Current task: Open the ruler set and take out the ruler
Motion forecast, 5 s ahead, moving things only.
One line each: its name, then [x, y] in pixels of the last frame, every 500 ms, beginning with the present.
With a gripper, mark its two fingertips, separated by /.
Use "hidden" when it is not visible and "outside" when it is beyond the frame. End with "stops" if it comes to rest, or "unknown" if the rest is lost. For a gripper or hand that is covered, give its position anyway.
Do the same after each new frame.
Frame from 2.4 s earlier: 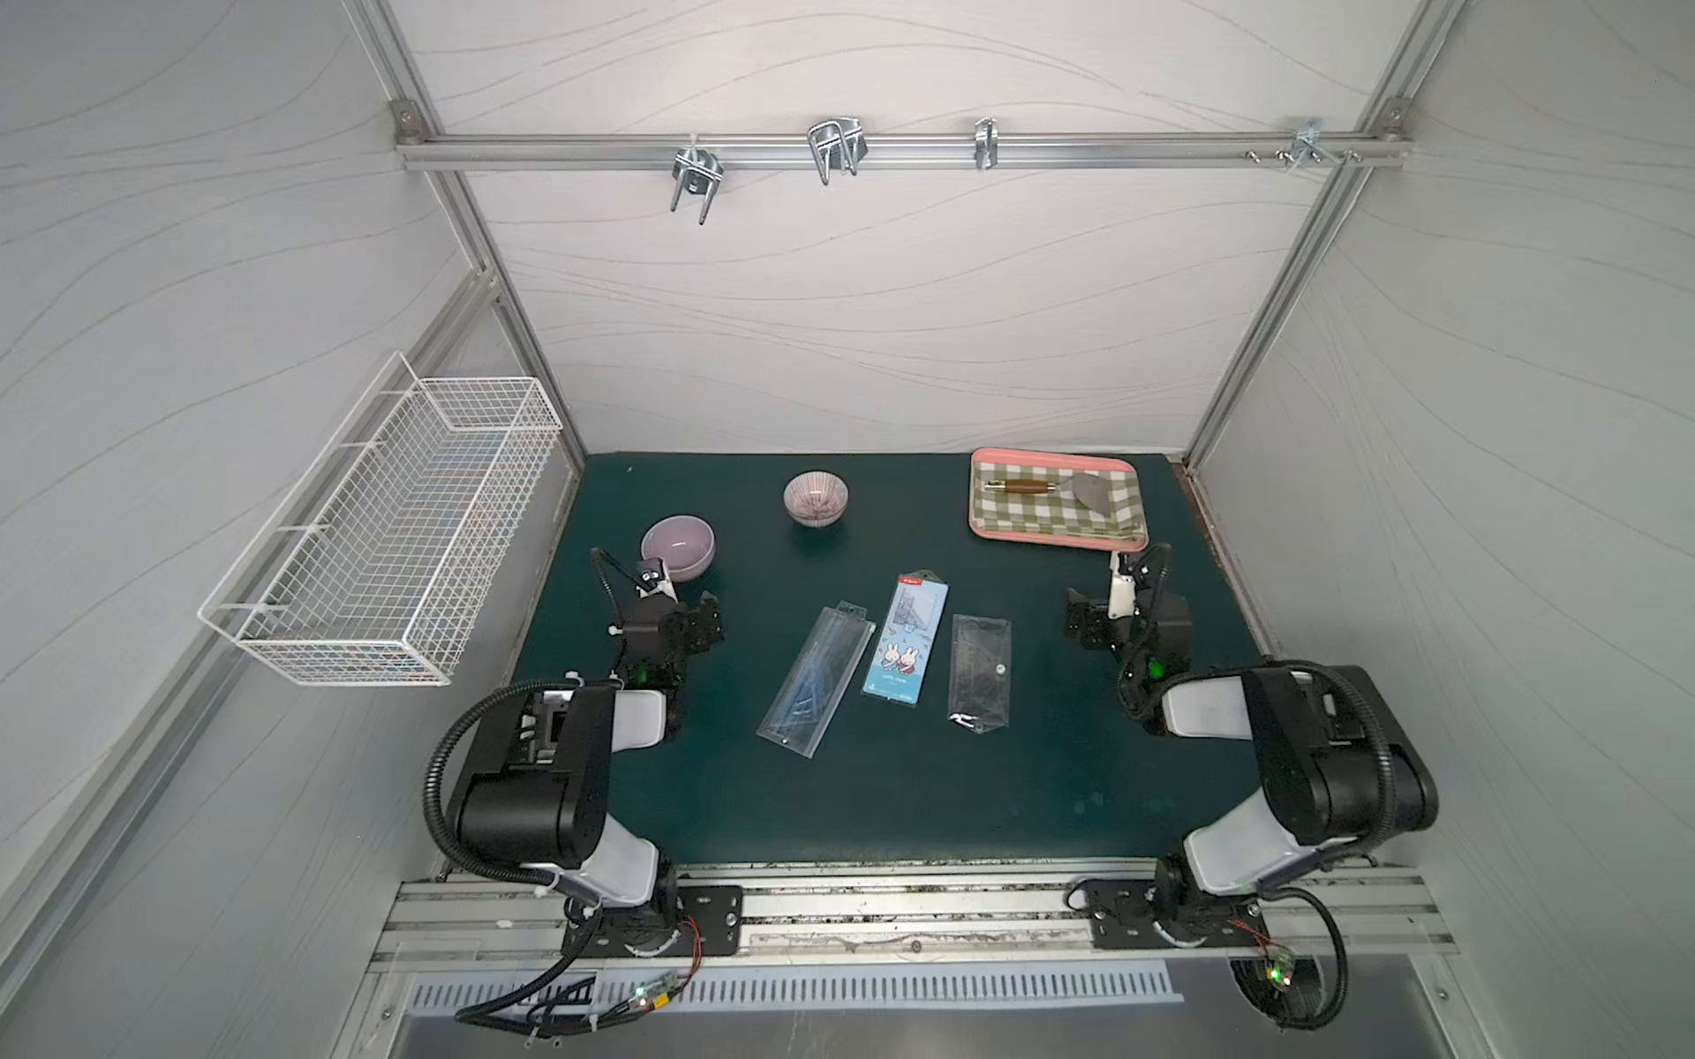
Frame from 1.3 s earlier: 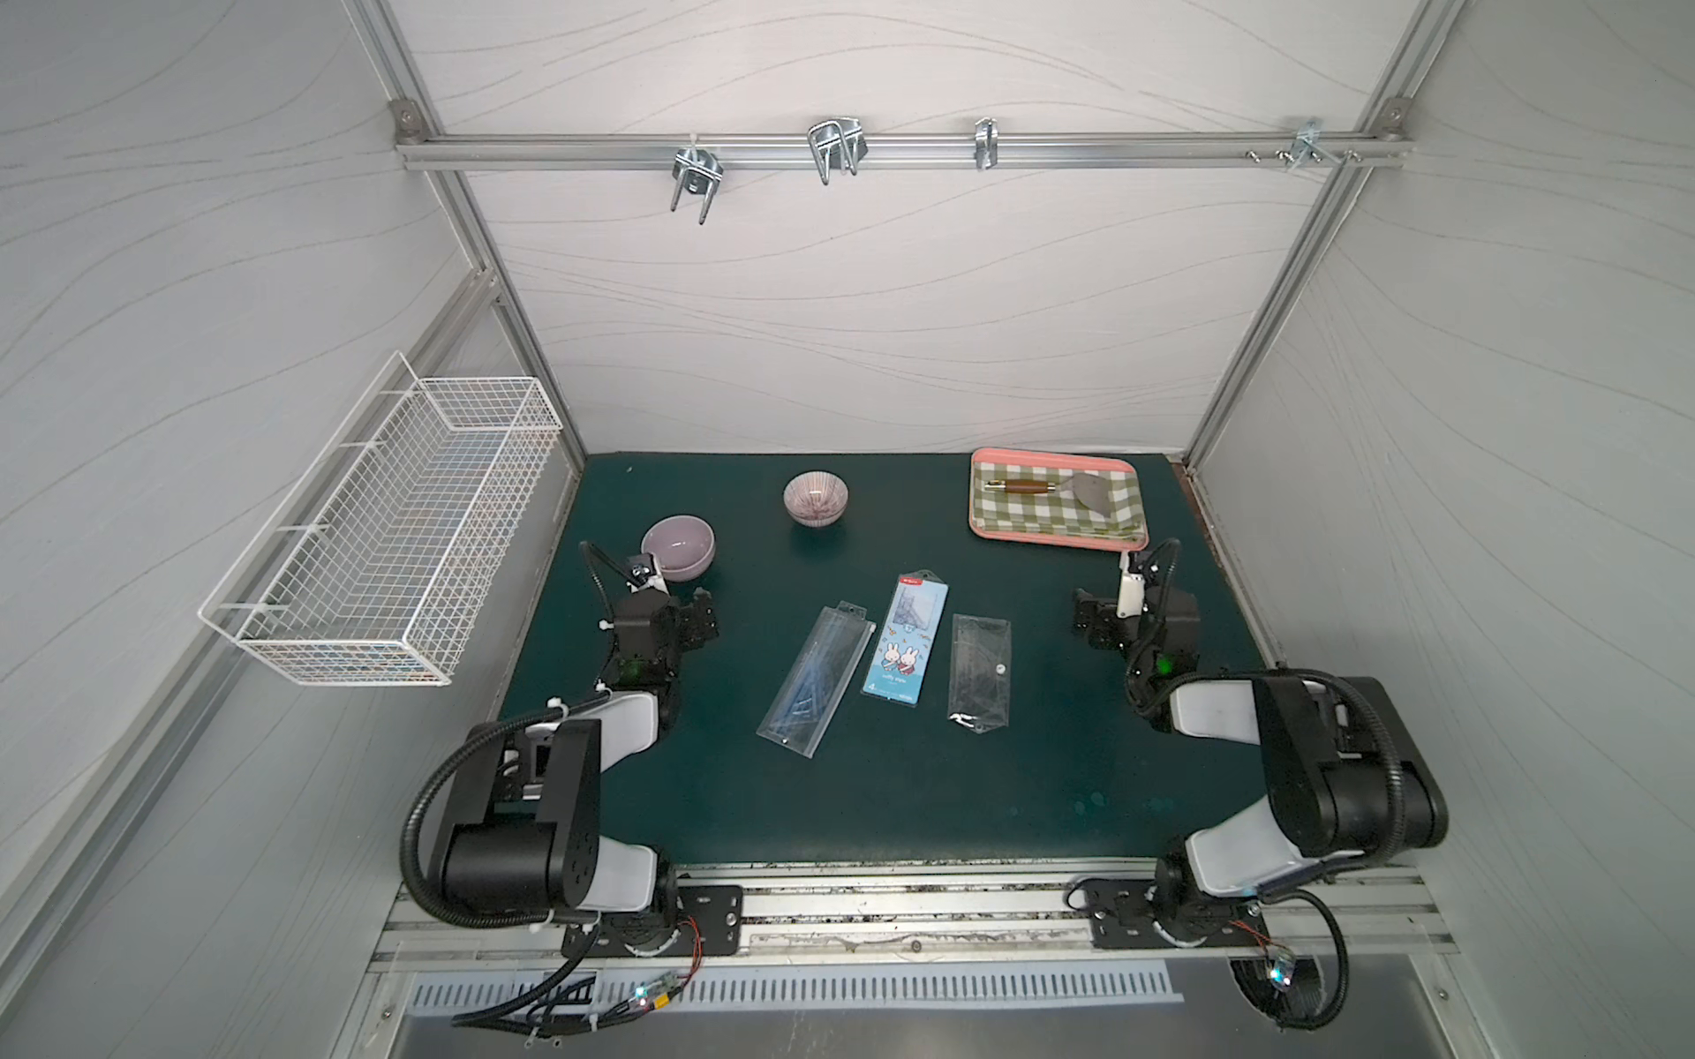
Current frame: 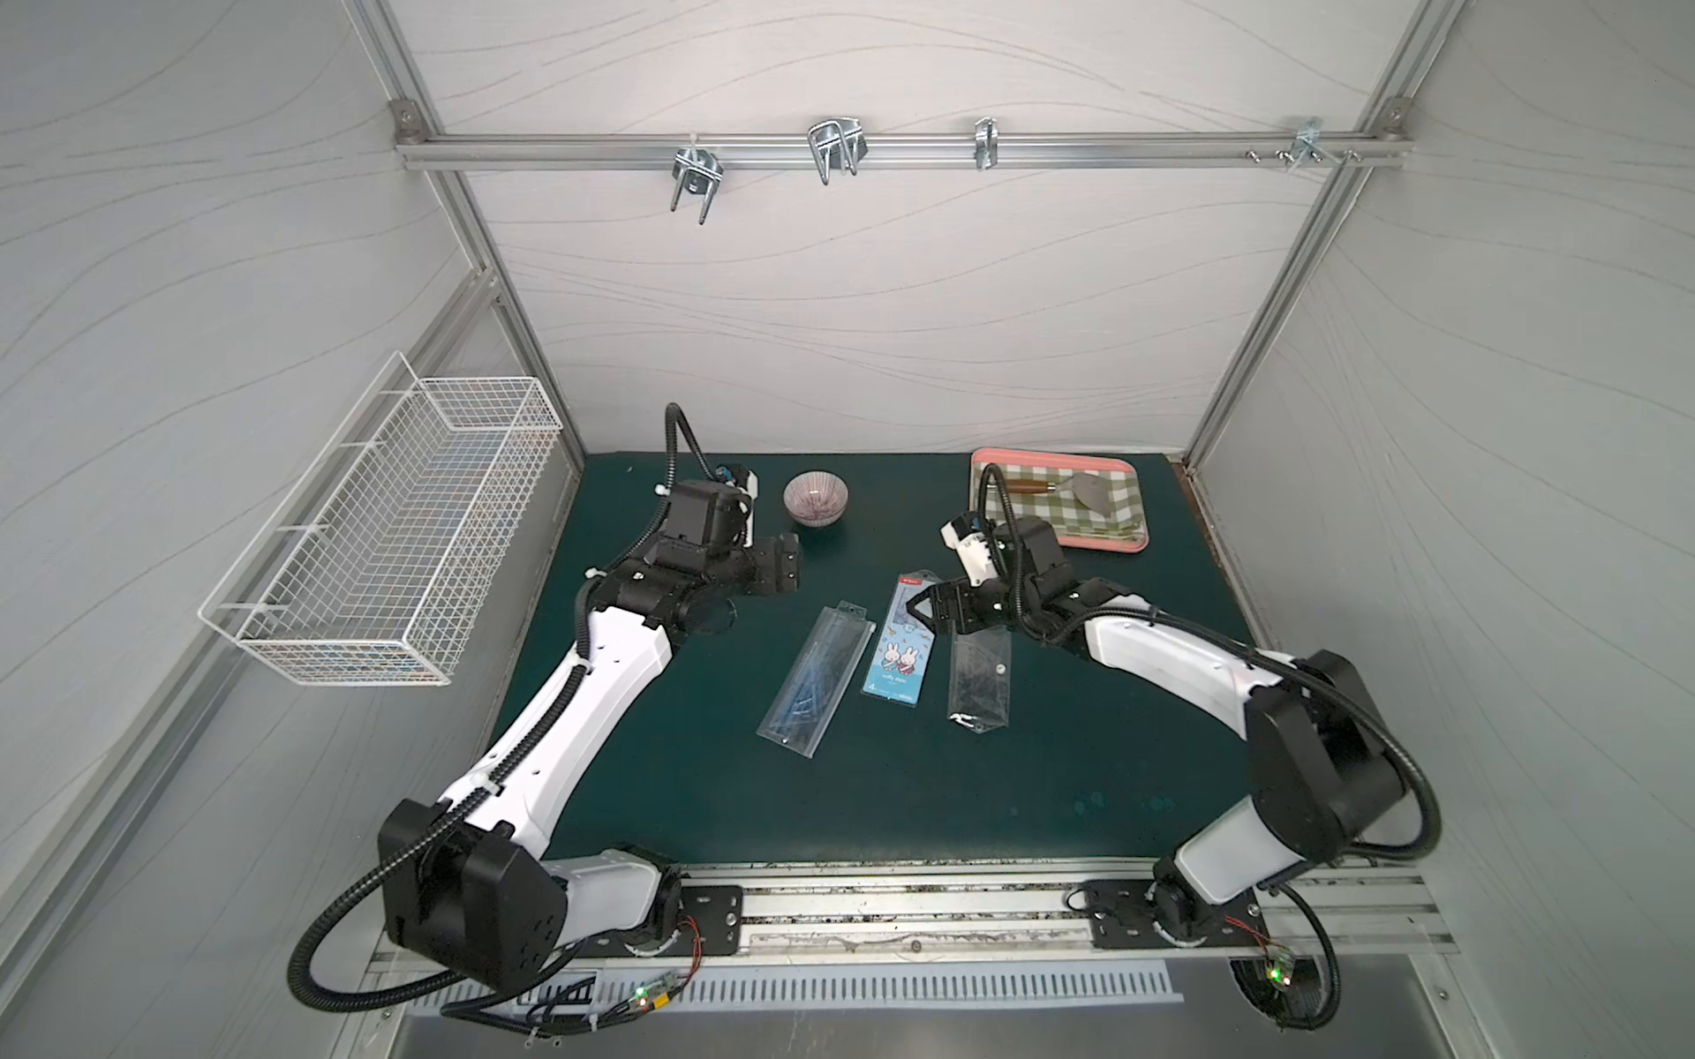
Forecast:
clear plastic pouch with blue rulers: [816, 678] [816, 678] [816, 678] [816, 678] [816, 678] [816, 678] [816, 678] [818, 680] [818, 663] [833, 631] [844, 612]
robot's left gripper: [736, 551]/[799, 555] [758, 648]/[809, 650] [769, 658]/[815, 658] [777, 675]/[815, 673] [789, 700]/[789, 700] [792, 704]/[792, 704] [797, 696]/[797, 696] [795, 694]/[801, 693] [751, 649]/[807, 646] [748, 549]/[809, 546] [762, 510]/[811, 528]
robot's right gripper: [911, 605]/[953, 592] [869, 613]/[901, 606] [851, 608]/[877, 603] [848, 612]/[870, 608] [843, 614]/[864, 611] [840, 617]/[859, 613] [853, 618]/[855, 618] [859, 618]/[859, 618] [862, 596]/[862, 596] [861, 568]/[861, 568] [862, 564]/[862, 564]

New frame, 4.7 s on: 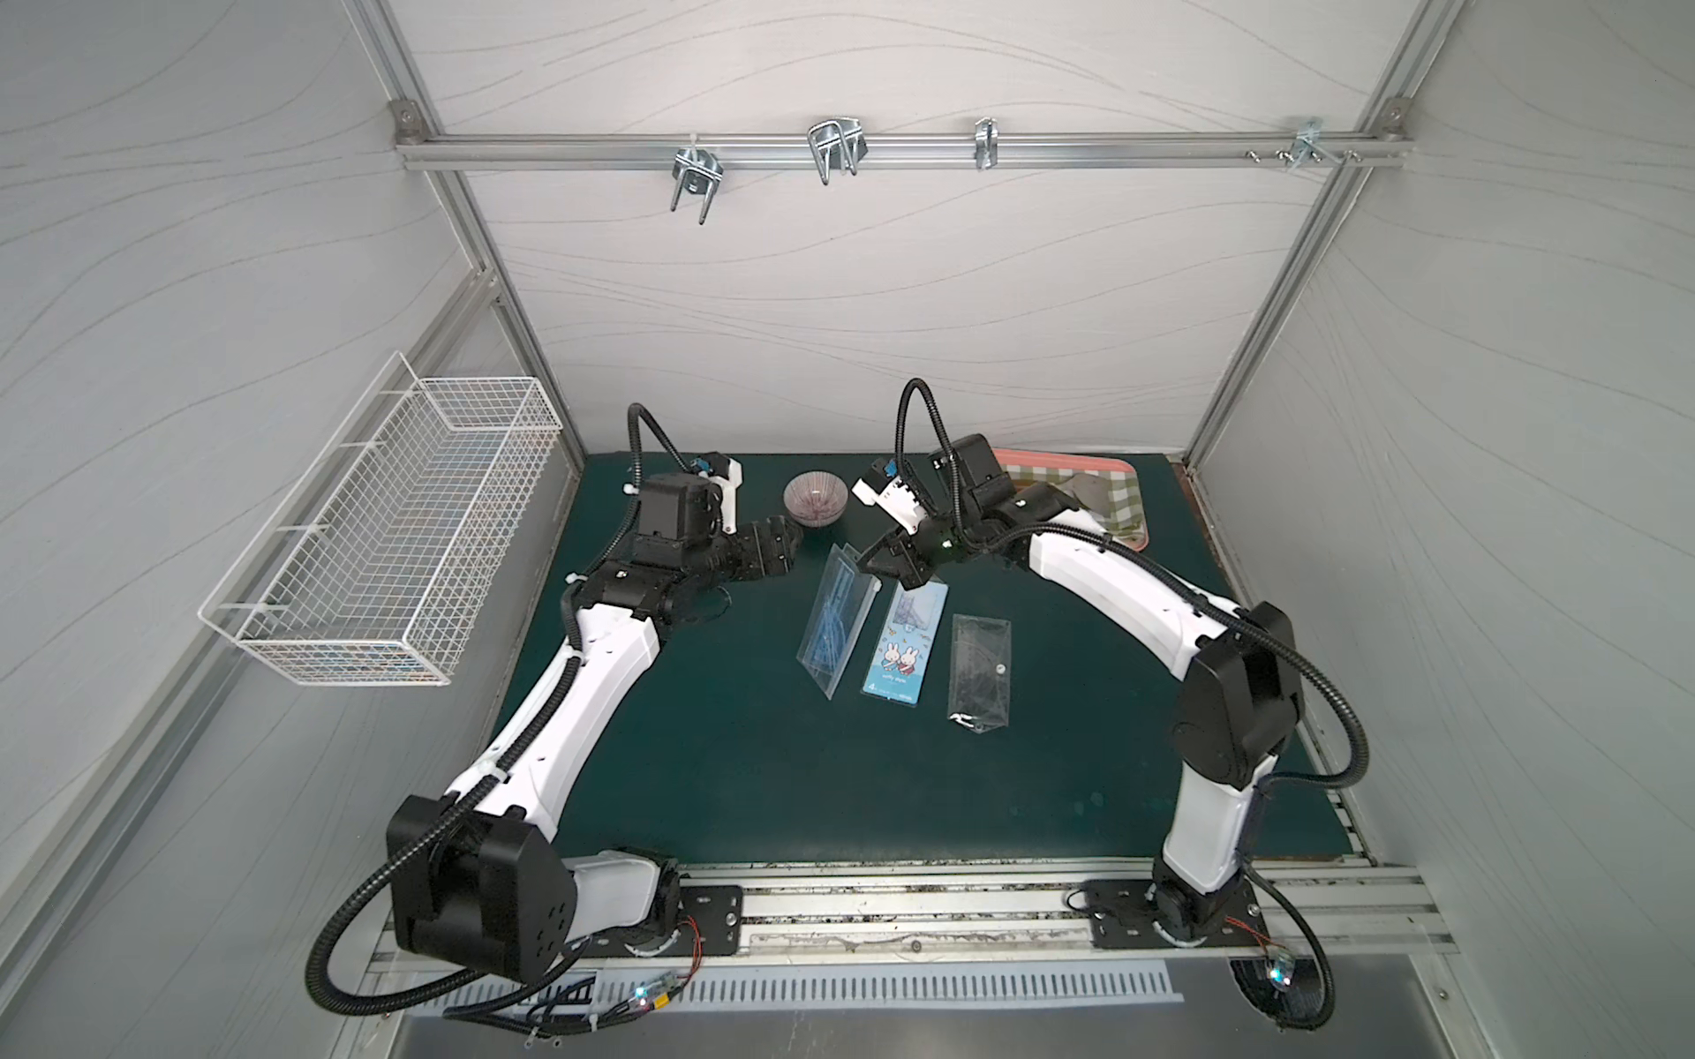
robot's left gripper: [741, 536]/[800, 534] [777, 512]/[819, 541] [807, 507]/[833, 554] [832, 519]/[849, 569] [842, 516]/[855, 562] [856, 526]/[863, 566] [871, 537]/[875, 575] [884, 535]/[886, 563] [882, 539]/[886, 566] [882, 550]/[883, 556] [881, 554]/[881, 554]

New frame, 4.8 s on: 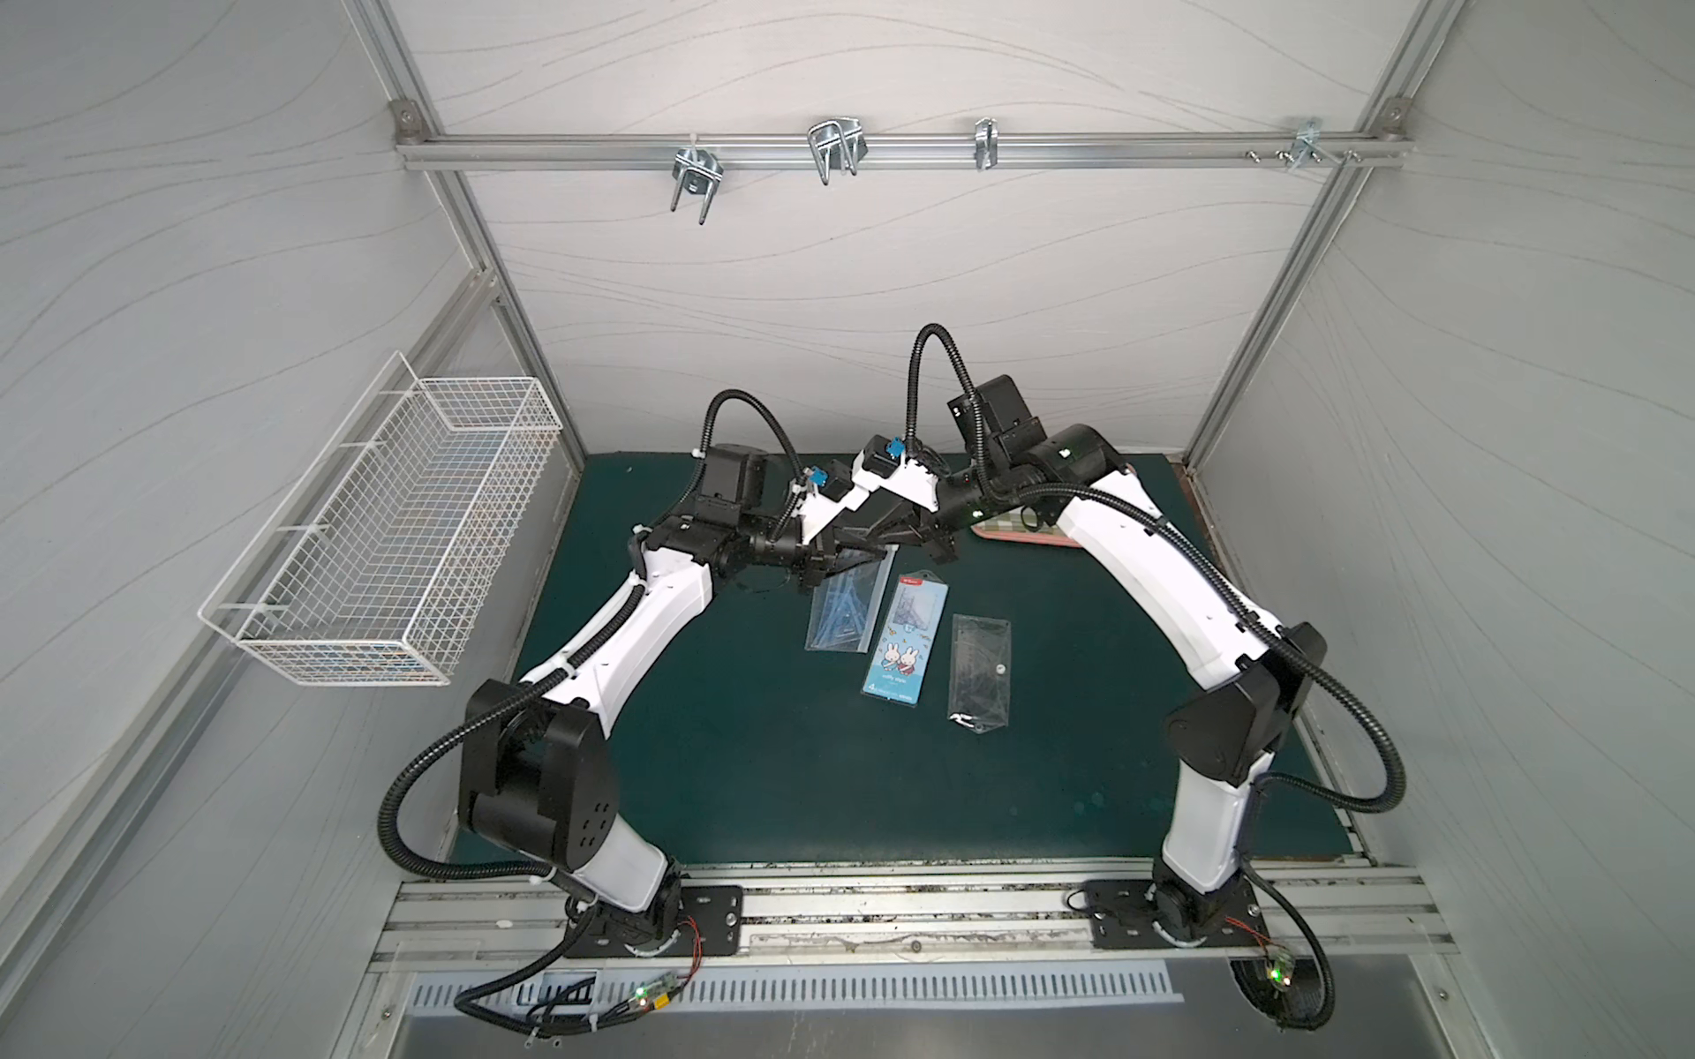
clear plastic pouch with blue rulers: [847, 590] [845, 585] [846, 574] [847, 563] [847, 561] [847, 558] stops
robot's left gripper: [882, 551]/[882, 551] [878, 550]/[878, 550] [870, 532]/[870, 532] [870, 515]/[870, 515] [869, 513]/[869, 513] stops
robot's right gripper: [870, 537]/[870, 537] [876, 545]/[878, 526] [902, 526]/[906, 507] [892, 508]/[894, 491] [881, 503]/[882, 490] stops

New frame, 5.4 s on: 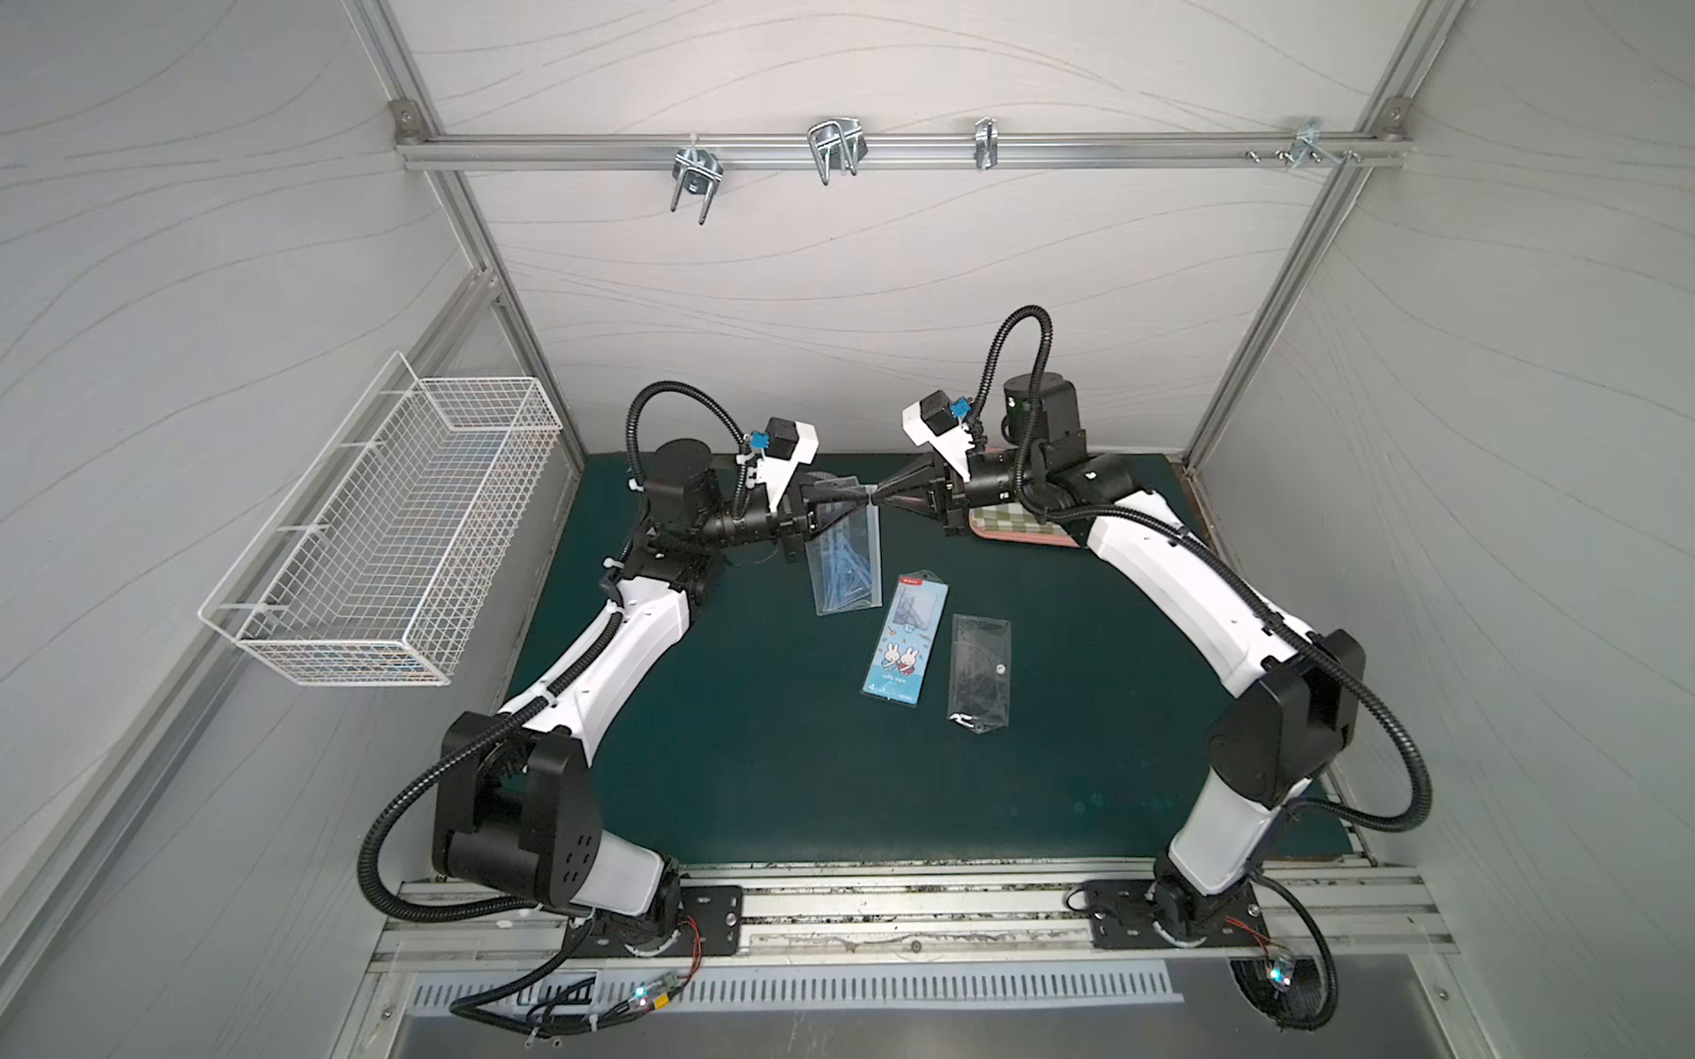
clear plastic pouch with blue rulers: [842, 548] [835, 544] [830, 541] [827, 538] [830, 529] [832, 519] [831, 510] [829, 503] [826, 492] [821, 480] [816, 469]
robot's left gripper: [866, 497]/[866, 497] [864, 494]/[864, 494] [863, 489]/[863, 489] [856, 481]/[856, 482] [855, 468]/[856, 468] [854, 455]/[854, 455] [850, 446]/[850, 446] [847, 439]/[847, 439] [841, 424]/[841, 424] [831, 407]/[831, 407] [820, 389]/[820, 389]

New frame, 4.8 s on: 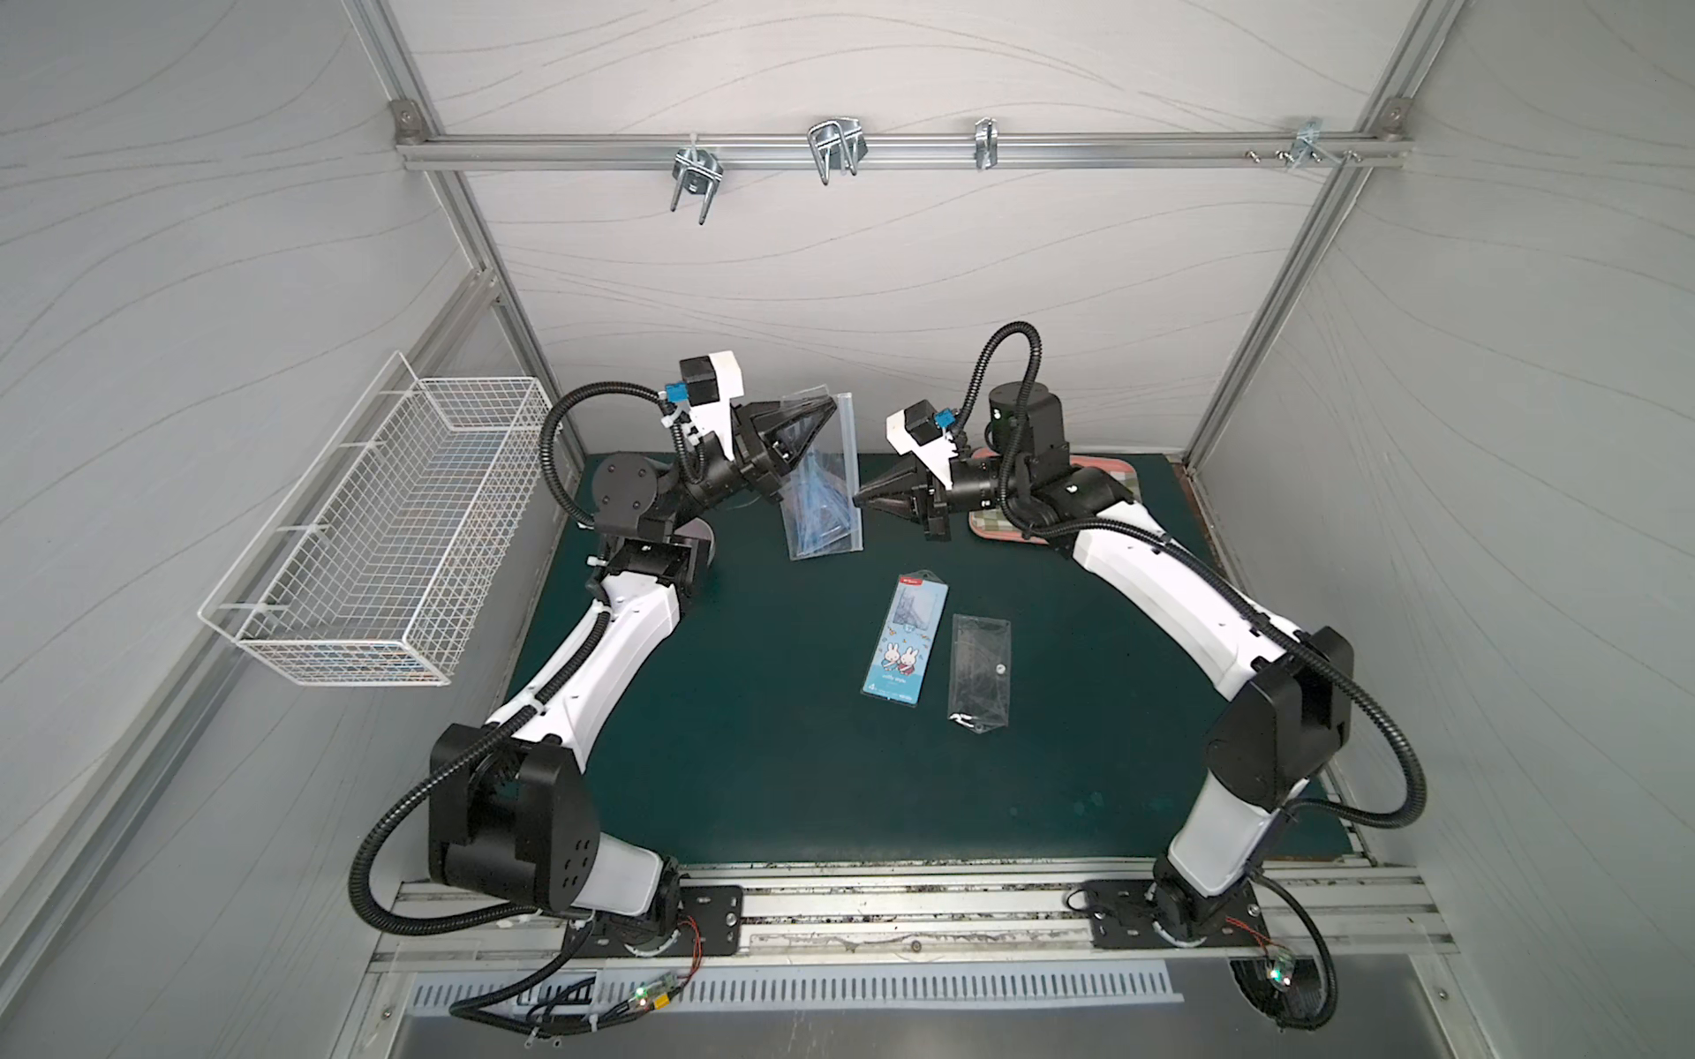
clear plastic pouch with blue rulers: [818, 474] [813, 464] [809, 453] [799, 424] [788, 391] [793, 397] [803, 418] [813, 438] [826, 447] stops
robot's left gripper: [826, 398]/[826, 398] [817, 382]/[817, 382] [803, 363]/[803, 363] [801, 358]/[802, 358] [769, 328]/[770, 328] [769, 329]/[769, 329] [782, 347]/[782, 347] [796, 359]/[796, 359] [815, 365]/[815, 366] [817, 367]/[817, 367] [828, 369]/[828, 369]
robot's right gripper: [856, 498]/[856, 496] [856, 507]/[856, 506] [858, 526]/[858, 524] [860, 525]/[860, 523] [867, 539]/[867, 527] [883, 520]/[888, 489] [901, 478]/[908, 437] [899, 443]/[903, 416] [870, 465]/[870, 437] [864, 475]/[864, 453] [859, 459]/[859, 459]

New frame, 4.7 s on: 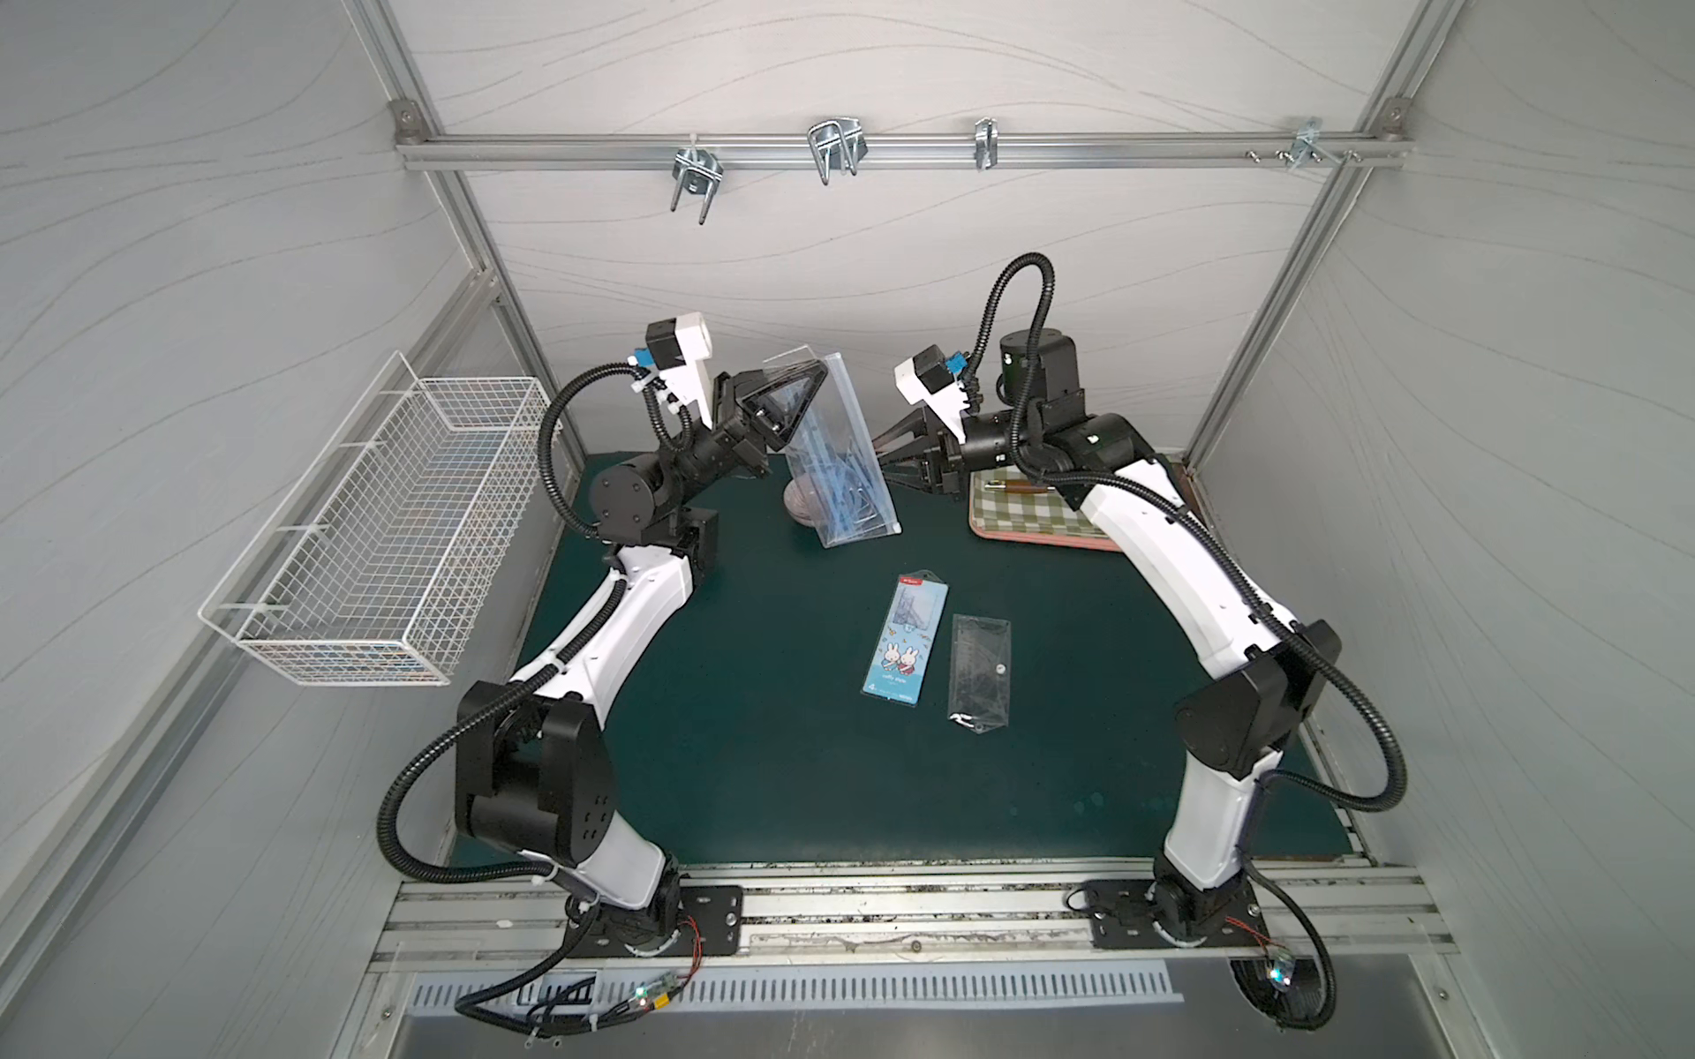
clear plastic pouch with blue rulers: [832, 447] [840, 453] [840, 453] [840, 453] [840, 453] [838, 450] [837, 447] [850, 458] [875, 478] [902, 498] [913, 516]
robot's left gripper: [822, 367]/[822, 368] [830, 371]/[830, 372] [832, 374]/[832, 374] [833, 375]/[833, 375] [833, 375]/[833, 375] [832, 372]/[832, 373] [833, 373]/[833, 373] [829, 357]/[833, 380] [825, 362]/[832, 385] [802, 377]/[812, 393] [815, 447]/[853, 451]
robot's right gripper: [861, 468]/[861, 454] [860, 467]/[860, 451] [891, 473]/[891, 453] [888, 483]/[886, 463] [881, 484]/[880, 469] [877, 471]/[876, 466] [875, 469]/[875, 469] [886, 472]/[886, 471] [911, 500]/[911, 500] [940, 519]/[940, 519] [941, 534]/[941, 533]

